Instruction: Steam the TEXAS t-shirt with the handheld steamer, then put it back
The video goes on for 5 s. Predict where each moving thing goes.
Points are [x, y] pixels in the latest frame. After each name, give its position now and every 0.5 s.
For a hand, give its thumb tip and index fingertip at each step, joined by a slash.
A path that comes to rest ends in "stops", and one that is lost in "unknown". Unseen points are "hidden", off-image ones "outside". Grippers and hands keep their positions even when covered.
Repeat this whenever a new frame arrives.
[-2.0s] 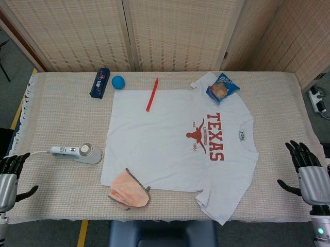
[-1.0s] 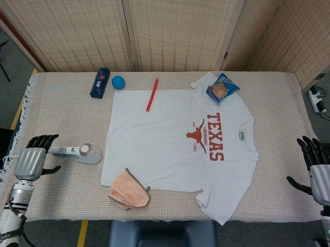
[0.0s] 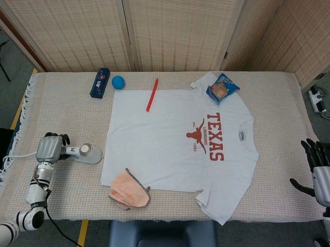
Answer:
white handheld steamer: [78, 153] [81, 148] [96, 142] [127, 145] [144, 151] [133, 144] [107, 132] [105, 132] [125, 140] [130, 147] [139, 158]
left robot hand: [69, 155]/[69, 144] [74, 153]/[72, 144] [88, 146]/[86, 137] [116, 147]/[116, 137] [134, 151]/[136, 142] [124, 146]/[125, 137] [99, 136]/[98, 127] [98, 137]/[96, 128] [117, 144]/[117, 134] [122, 149]/[123, 140] [129, 159]/[133, 149]
right robot hand: [290, 179]/[302, 141] [276, 188]/[279, 150] [244, 188]/[236, 164] [224, 191]/[214, 172] [220, 194]/[210, 176] stops

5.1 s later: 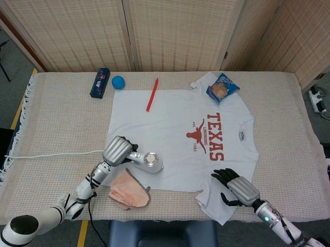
white handheld steamer: [141, 160] [118, 131] [112, 141] [129, 162] [142, 153] [137, 135] [156, 160] [164, 168] [117, 136] [78, 135] [74, 139]
left robot hand: [131, 161]/[135, 151] [110, 134]/[110, 125] [104, 146]/[105, 136] [119, 164]/[122, 155] [132, 154]/[136, 145] [129, 139]/[130, 129] [145, 161]/[150, 151] [154, 167]/[160, 158] [109, 140]/[107, 130] [72, 140]/[68, 131] [71, 144]/[62, 128]
right robot hand: [221, 193]/[211, 174] [222, 192]/[212, 174] [221, 192]/[211, 174] [221, 193]/[211, 174] [223, 193]/[213, 174] [224, 191]/[214, 173] [223, 192]/[212, 173] [225, 195]/[215, 177] [230, 192]/[221, 171] [236, 188]/[229, 164] [238, 187]/[232, 163]

